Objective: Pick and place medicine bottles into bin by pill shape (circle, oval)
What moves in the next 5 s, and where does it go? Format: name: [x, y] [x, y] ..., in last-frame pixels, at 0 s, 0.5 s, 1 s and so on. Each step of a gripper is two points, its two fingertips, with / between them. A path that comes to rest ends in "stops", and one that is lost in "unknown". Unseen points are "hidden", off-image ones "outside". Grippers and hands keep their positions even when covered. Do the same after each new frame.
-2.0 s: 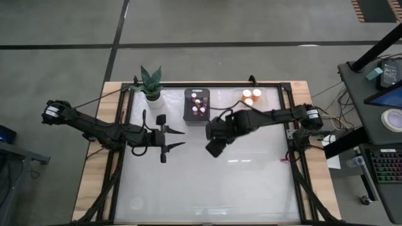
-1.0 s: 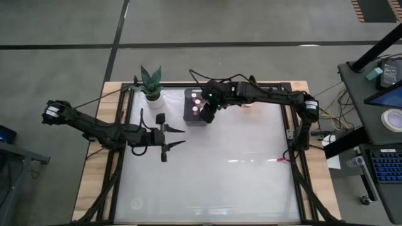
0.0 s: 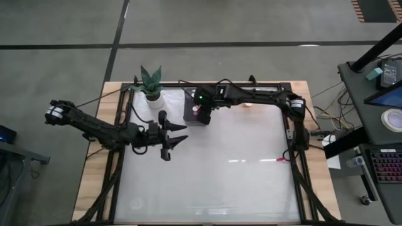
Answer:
robot's left gripper: [187, 128]/[188, 135] [187, 128]/[188, 135] [182, 124]/[183, 132] [180, 122]/[182, 130] [180, 122]/[182, 130] [180, 122]/[182, 130] [180, 122]/[182, 130] [181, 123]/[182, 131] [180, 127]/[182, 135] [167, 127]/[167, 129] [160, 126]/[160, 126]
robot's right gripper: [200, 108]/[202, 103] [200, 109]/[201, 105] [200, 110]/[201, 105] [200, 110]/[202, 105] [199, 110]/[201, 106] [200, 116]/[201, 112] [199, 116]/[201, 111] [201, 117]/[202, 111] [209, 124]/[209, 120] [233, 124]/[233, 121] [247, 124]/[247, 121]

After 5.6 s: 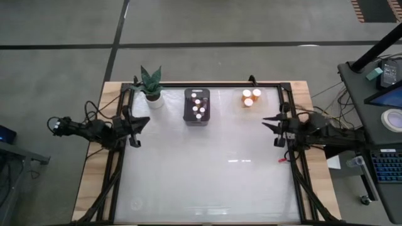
robot's left gripper: [152, 120]/[152, 120] [155, 123]/[155, 123] [157, 126]/[157, 126] stops
robot's right gripper: [259, 123]/[260, 120] [256, 127]/[256, 124] [253, 129]/[253, 126] stops

